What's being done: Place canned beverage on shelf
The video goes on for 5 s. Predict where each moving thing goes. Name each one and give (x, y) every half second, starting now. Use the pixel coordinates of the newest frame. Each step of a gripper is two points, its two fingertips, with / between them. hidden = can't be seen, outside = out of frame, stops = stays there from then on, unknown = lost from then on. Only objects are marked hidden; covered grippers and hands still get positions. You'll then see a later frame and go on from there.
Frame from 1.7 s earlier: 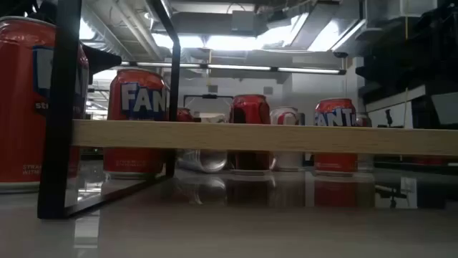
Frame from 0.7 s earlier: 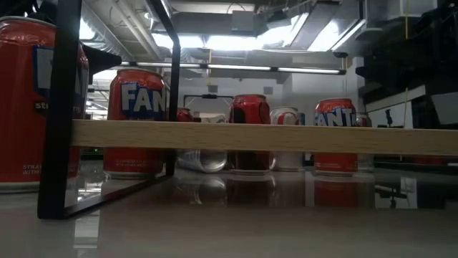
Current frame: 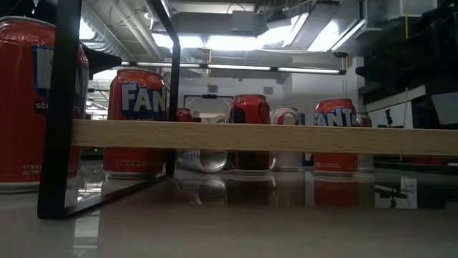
robot's left gripper: (122, 62)/(122, 62) (122, 56)/(122, 56) (122, 43)/(120, 41) (124, 54)/(122, 38) (127, 40)/(126, 20) (153, 43)/(165, 32) (170, 48)/(187, 42) (156, 69)/(175, 64) (140, 84)/(161, 79) stops

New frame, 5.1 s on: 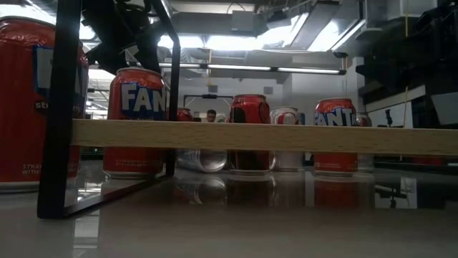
tall silver Celsius Peach Vibe can: hidden hidden hidden hidden hidden hidden hidden hidden (211, 21) (249, 37) (253, 55)
robot's left gripper: (140, 86)/(161, 81) (144, 88)/(164, 83) (143, 85)/(162, 81) (142, 91)/(162, 90) (139, 98)/(159, 98) (143, 104)/(162, 105) (144, 104)/(161, 105) (158, 76)/(171, 73) (201, 4)/outside (249, 15)/outside (255, 40)/(261, 22)
robot's right gripper: (368, 48)/(353, 66) (368, 48)/(353, 66) (368, 48)/(353, 66) (368, 48)/(353, 66) (368, 48)/(353, 66) (368, 48)/(353, 66) (368, 48)/(353, 66) (367, 34)/(353, 58) (372, 11)/(355, 40) outside/(355, 19) outside/(331, 5)

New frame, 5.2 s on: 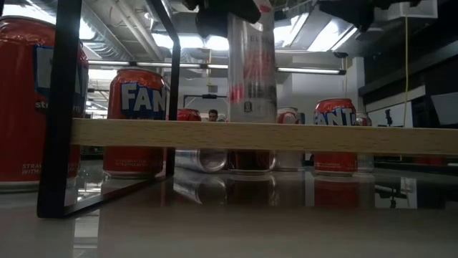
tall silver Celsius Peach Vibe can: (252, 61) (255, 64) (255, 66) (255, 66) (255, 66) (255, 66) (255, 66) (257, 65) (297, 45) (350, 18) hidden
robot's left gripper: (255, 43)/(260, 25) (258, 48)/(264, 29) (257, 50)/(264, 26) (251, 42)/(258, 12) (219, 13)/outside (208, 5)/outside (208, 6)/outside (208, 6)/outside (207, 6)/outside (208, 6)/outside (211, 3)/outside
robot's right gripper: outside/(317, 3) outside/(294, 13) outside/(288, 24) outside outside/(244, 6) outside/(240, 18) outside/(240, 34) (248, 17)/(238, 43) outside/(269, 16) outside outside

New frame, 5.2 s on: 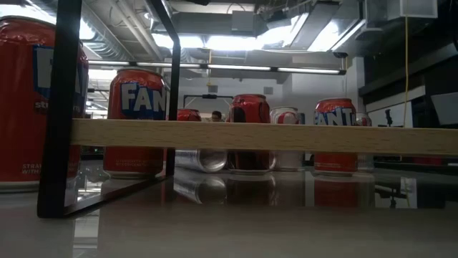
robot's left gripper: (210, 3)/outside (210, 3)/outside (210, 3)/outside (210, 3)/outside (210, 3)/outside (210, 3)/outside (210, 3)/outside (210, 3)/outside (210, 3)/outside (208, 2)/outside outside

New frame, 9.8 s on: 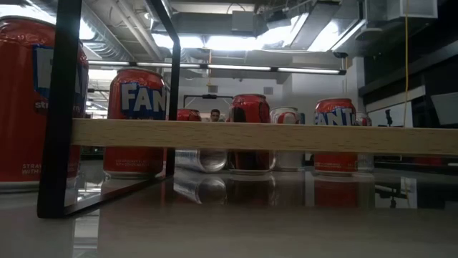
tall silver Celsius Peach Vibe can: hidden (281, 0) (283, 47) (283, 46) (281, 49) (281, 49) (281, 49) (281, 49) (281, 48) (295, 44) (351, 30)
silver can: (198, 156) (198, 156) (198, 156) (198, 156) (198, 156) (197, 156) (192, 156) (179, 156) (165, 156) stops
robot's left gripper: outside outside (266, 23)/outside (267, 27)/outside (266, 24)/outside outside outside outside outside outside outside
robot's right gripper: outside outside outside outside outside outside outside outside/(271, 0) outside/(269, 22) outside/(269, 13) outside

